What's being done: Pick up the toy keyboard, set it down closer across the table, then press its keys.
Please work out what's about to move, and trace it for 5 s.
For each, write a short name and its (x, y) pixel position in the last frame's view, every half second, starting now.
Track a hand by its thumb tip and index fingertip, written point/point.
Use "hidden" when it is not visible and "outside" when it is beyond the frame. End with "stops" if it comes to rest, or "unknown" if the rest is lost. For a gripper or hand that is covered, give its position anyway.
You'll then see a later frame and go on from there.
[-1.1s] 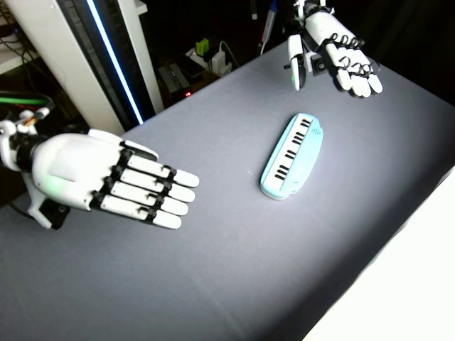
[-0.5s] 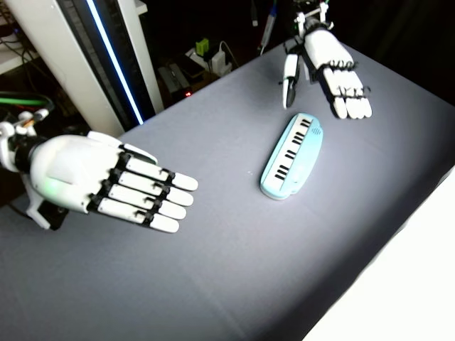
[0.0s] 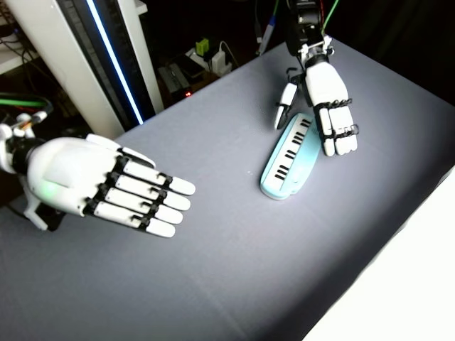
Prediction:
light blue toy keyboard: (292, 156) (292, 156) (292, 156) (291, 154) (270, 160) (233, 178) (208, 203) (204, 213) stops
left robot hand: (154, 166)/(194, 190) (154, 168)/(193, 191) (154, 168)/(193, 190) (154, 168)/(193, 191) (150, 157)/(188, 179) (143, 142)/(179, 160) (144, 142)/(180, 161) (142, 143)/(178, 161) (145, 146)/(182, 168) (160, 155)/(205, 181) (175, 163)/(222, 193)
right robot hand: (277, 129)/(330, 155) (272, 139)/(318, 171) (269, 140)/(318, 175) (276, 141)/(314, 172) (260, 142)/(289, 172) (232, 153)/(248, 182) (206, 178)/(218, 219) (192, 172)/(203, 229) (213, 133)/(244, 179) (274, 100)/(325, 115) (289, 87)/(346, 91)

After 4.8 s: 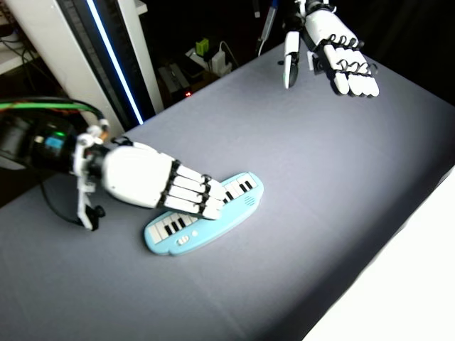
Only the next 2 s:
left robot hand: (173, 163)/(225, 193) (179, 163)/(218, 194) (168, 157)/(207, 186) (157, 151)/(196, 178) (151, 147)/(190, 173)
right robot hand: (287, 87)/(343, 93) (291, 85)/(349, 87) (294, 83)/(353, 82) (296, 81)/(357, 76) (298, 80)/(360, 72)

